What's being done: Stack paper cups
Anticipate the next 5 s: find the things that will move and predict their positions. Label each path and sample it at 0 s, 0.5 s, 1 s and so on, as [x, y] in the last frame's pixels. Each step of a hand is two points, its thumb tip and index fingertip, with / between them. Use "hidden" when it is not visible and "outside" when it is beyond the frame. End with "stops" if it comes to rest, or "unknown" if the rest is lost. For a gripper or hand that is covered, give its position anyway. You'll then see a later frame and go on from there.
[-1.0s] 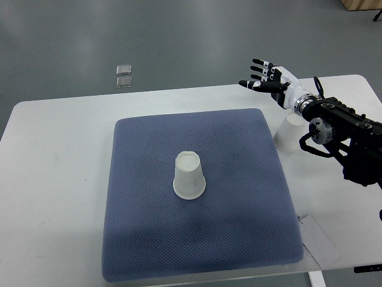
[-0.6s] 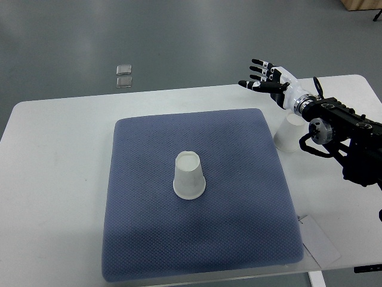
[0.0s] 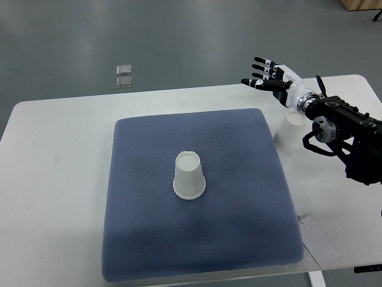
white paper cup: [290, 132] [290, 132] [290, 132] [290, 132] [290, 132] [290, 132] [289, 130] [282, 93] [238, 104] [202, 124] [191, 136]
five-fingered robot hand: [242, 81]/[254, 59] [244, 80]/[258, 59] [251, 72]/[262, 46] [270, 120]/[255, 83] [286, 131]/[268, 97] [297, 137]/[277, 109] [295, 133]/[281, 115] [291, 96]/[275, 77] [249, 105]/[228, 88] [213, 123]/[187, 108] [202, 134]/[175, 121]

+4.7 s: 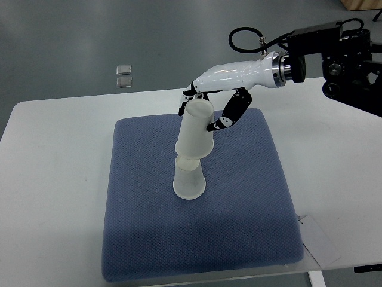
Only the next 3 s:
white paper cup: [195, 130] [188, 140] [184, 147] [187, 153] [189, 172] stops
five-fingered robot hand: [207, 129]/[180, 115] [199, 139]/[171, 126] [196, 146]/[168, 134] [204, 145]/[170, 130] [218, 133]/[178, 100] [234, 117]/[217, 89] [250, 100]/[257, 77]

